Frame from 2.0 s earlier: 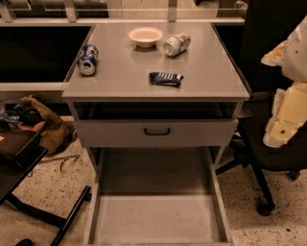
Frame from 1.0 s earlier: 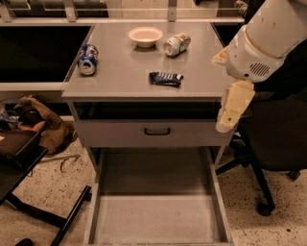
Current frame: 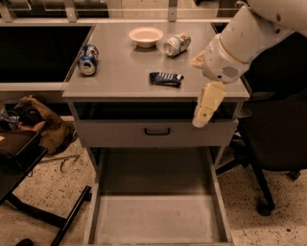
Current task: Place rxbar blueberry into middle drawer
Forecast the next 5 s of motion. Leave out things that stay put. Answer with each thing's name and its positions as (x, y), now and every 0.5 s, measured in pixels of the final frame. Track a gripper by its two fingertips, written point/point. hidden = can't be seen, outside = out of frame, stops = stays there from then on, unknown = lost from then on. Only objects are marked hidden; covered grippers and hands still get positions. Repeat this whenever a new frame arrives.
robot gripper with yellow fingers: (198, 124)/(191, 62) (185, 118)/(179, 61) (176, 115)/(173, 62) (174, 113)/(171, 60) (169, 106)/(166, 53) (166, 103)/(163, 50) (163, 100)/(160, 47) (158, 98)/(154, 46) (155, 98)/(152, 48) (153, 98)/(151, 50) (153, 98)/(151, 51)

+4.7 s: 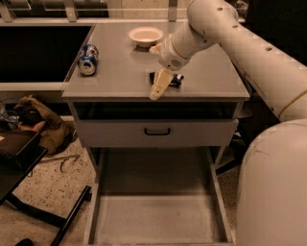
robot gripper with yellow fingers: (153, 98)/(151, 50) (154, 98)/(151, 52) (155, 95)/(153, 49) (155, 91)/(153, 49) (153, 86)/(151, 57) (153, 79)/(152, 64) (153, 73)/(152, 70) (153, 73)/(152, 70) (153, 73)/(152, 70) (155, 88)/(156, 56) (156, 92)/(159, 51)

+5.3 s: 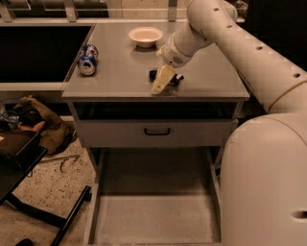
dark blue rxbar blueberry: (166, 78) (167, 77) (169, 74) (167, 75) (165, 73) (167, 82) (170, 112) (174, 130) (175, 145) (173, 152) (172, 157)
robot gripper with yellow fingers: (155, 92)/(158, 53) (154, 85)/(155, 63) (157, 76)/(155, 69) (155, 74)/(154, 68) (153, 69)/(152, 64) (155, 76)/(154, 71) (158, 105)/(157, 99) (163, 122)/(163, 116) (165, 138)/(165, 132) (164, 147)/(164, 141) (164, 150)/(164, 145)

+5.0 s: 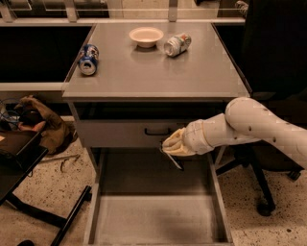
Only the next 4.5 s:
dark blue rxbar blueberry: (172, 157) (176, 169) (176, 181) (173, 191) (169, 200) (165, 209) (164, 211) (164, 211) (162, 214) (160, 216)
robot gripper with yellow fingers: (164, 150)/(164, 145) (169, 163)/(169, 158) (170, 175)/(170, 171) (168, 186)/(168, 181) (164, 194)/(164, 189) (159, 203)/(159, 198) (158, 206)/(158, 200) (158, 206)/(158, 200) (158, 211)/(158, 197) (157, 216)/(158, 193)

